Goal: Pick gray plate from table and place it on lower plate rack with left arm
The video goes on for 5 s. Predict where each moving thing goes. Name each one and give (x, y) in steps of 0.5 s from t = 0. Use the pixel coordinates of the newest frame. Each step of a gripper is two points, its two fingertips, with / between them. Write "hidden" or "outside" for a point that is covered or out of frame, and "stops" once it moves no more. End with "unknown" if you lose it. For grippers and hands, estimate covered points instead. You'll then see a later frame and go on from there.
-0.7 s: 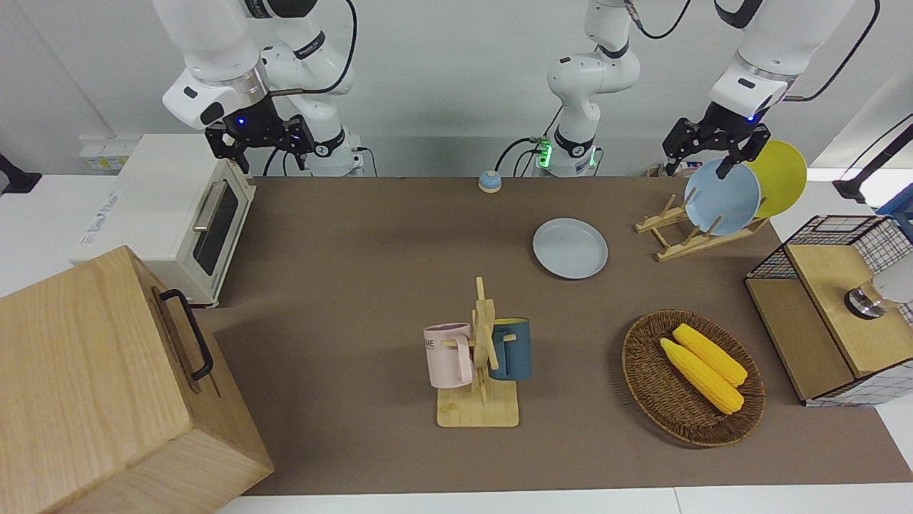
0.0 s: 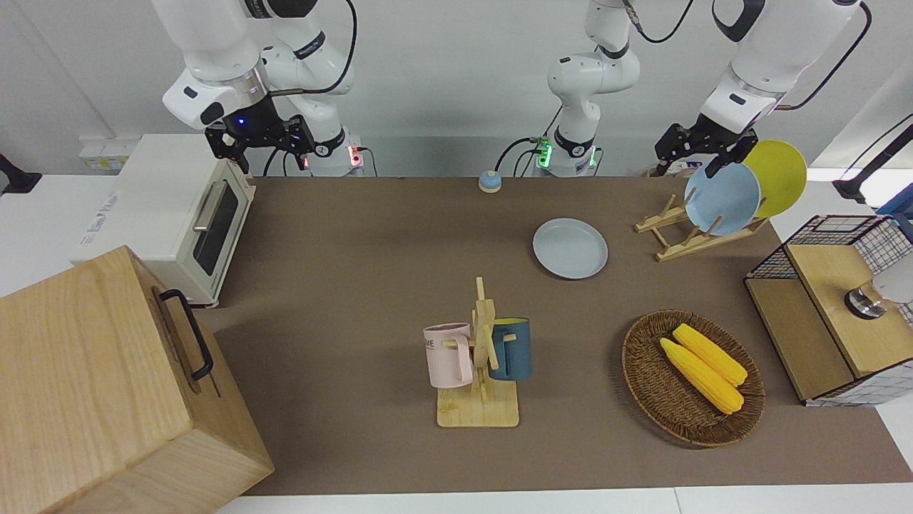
gray plate: (571, 248) (571, 248) (571, 248) (571, 248) (571, 249) (571, 249) (571, 250) (575, 246) (584, 237) (593, 228) (608, 217)
right gripper: (660, 174)/(709, 177) (643, 191)/(690, 192) (627, 217)/(669, 216) (609, 238)/(648, 237) (595, 247)/(629, 246) (596, 248)/(619, 249) (597, 248)/(609, 253) (603, 243)/(609, 249) (616, 231)/(621, 237) (628, 219)/(632, 225) (645, 205)/(649, 211)

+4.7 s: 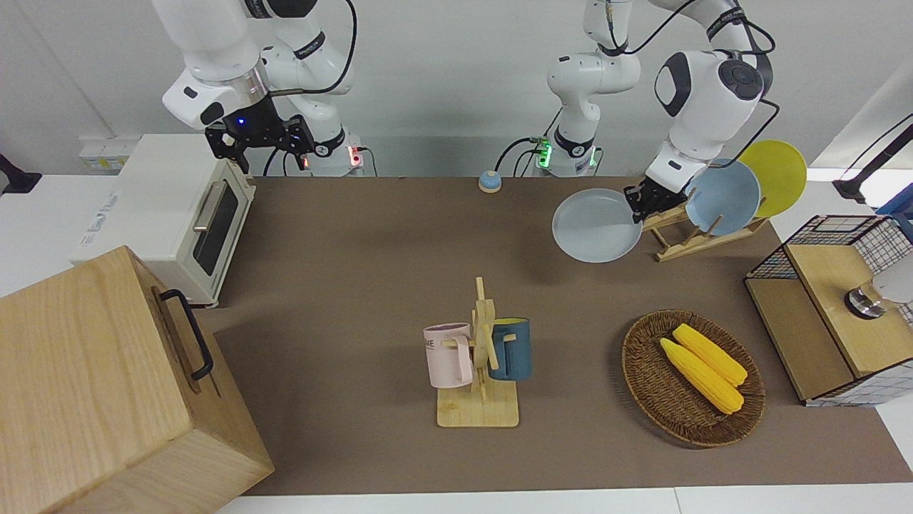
gray plate: (596, 226) (614, 213) (632, 200) (652, 188) (688, 181) (704, 188) (691, 206) (680, 220) stops
right gripper: (632, 216)/(636, 221) (651, 200)/(656, 206) (670, 184)/(675, 190) (690, 169)/(696, 174) (723, 153)/(729, 159) (733, 155)/(738, 160) (715, 173)/(720, 176) (701, 193)/(707, 194) (688, 205)/(711, 193) (682, 207)/(715, 192) (668, 186)/(712, 186)

